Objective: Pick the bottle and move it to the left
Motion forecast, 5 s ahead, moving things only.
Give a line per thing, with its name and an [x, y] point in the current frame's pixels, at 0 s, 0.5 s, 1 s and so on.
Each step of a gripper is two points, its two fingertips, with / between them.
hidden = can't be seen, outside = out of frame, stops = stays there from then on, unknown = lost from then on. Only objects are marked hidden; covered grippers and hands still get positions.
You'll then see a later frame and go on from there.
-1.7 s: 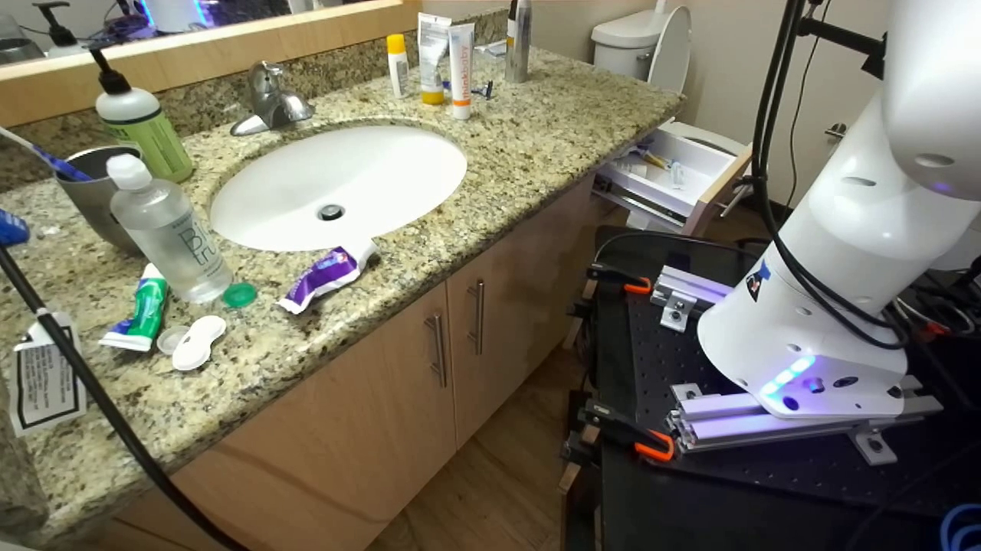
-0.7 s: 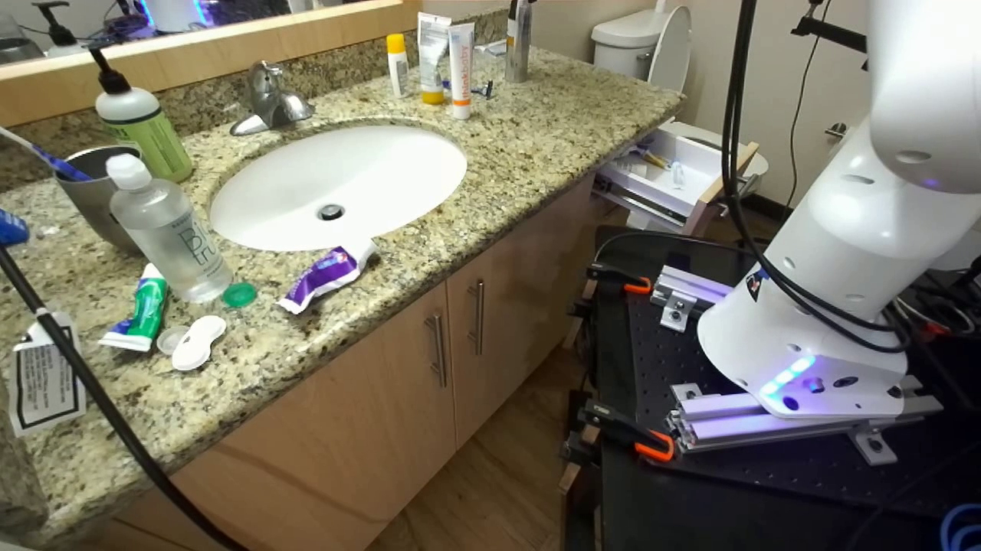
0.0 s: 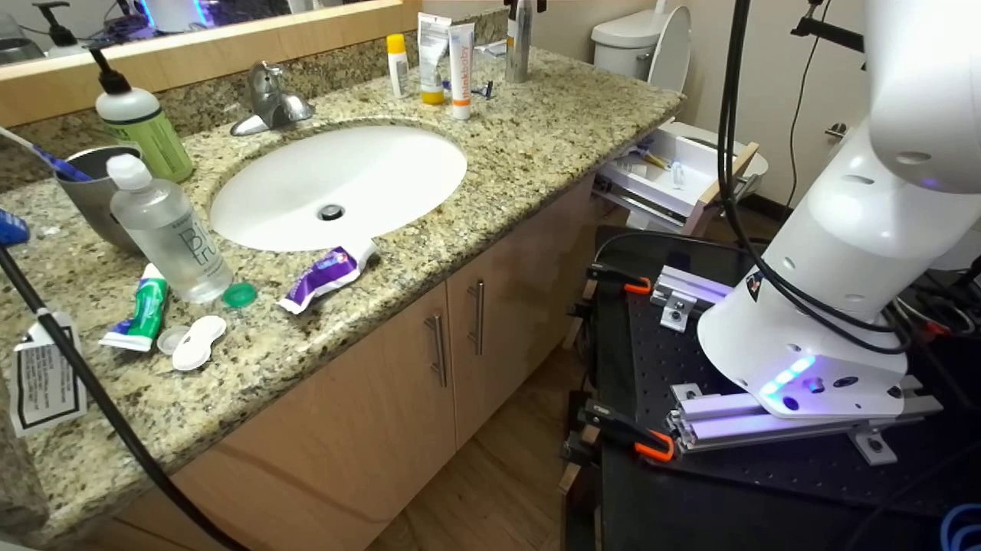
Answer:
silver spray bottle with orange nozzle: [520, 32] [525, 31] [528, 33] [528, 25] [544, 9] [595, 0] [614, 0] [589, 0] [572, 0] [565, 0] [585, 11]
black robot gripper: [512, 20]/[541, 12] [515, 16]/[548, 6] [520, 10]/[544, 8] [521, 3]/[539, 5] [520, 0]/[537, 0] outside outside outside outside outside outside

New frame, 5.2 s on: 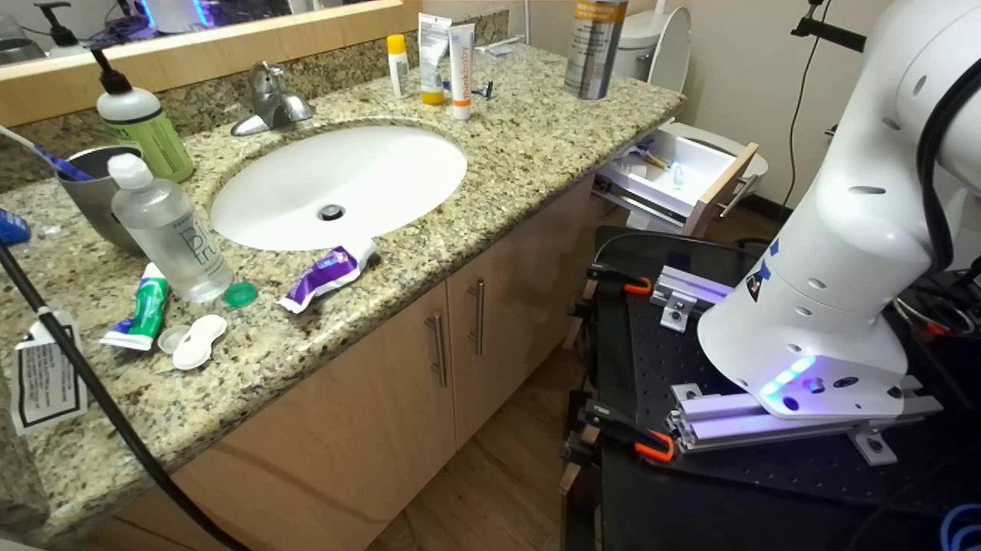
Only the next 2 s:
silver spray bottle with orange nozzle: [598, 18] [563, 55] [529, 92] [506, 120] [493, 125]
black robot gripper: outside outside [509, 81]/[523, 66] [498, 93]/[514, 78] [486, 99]/[503, 83]

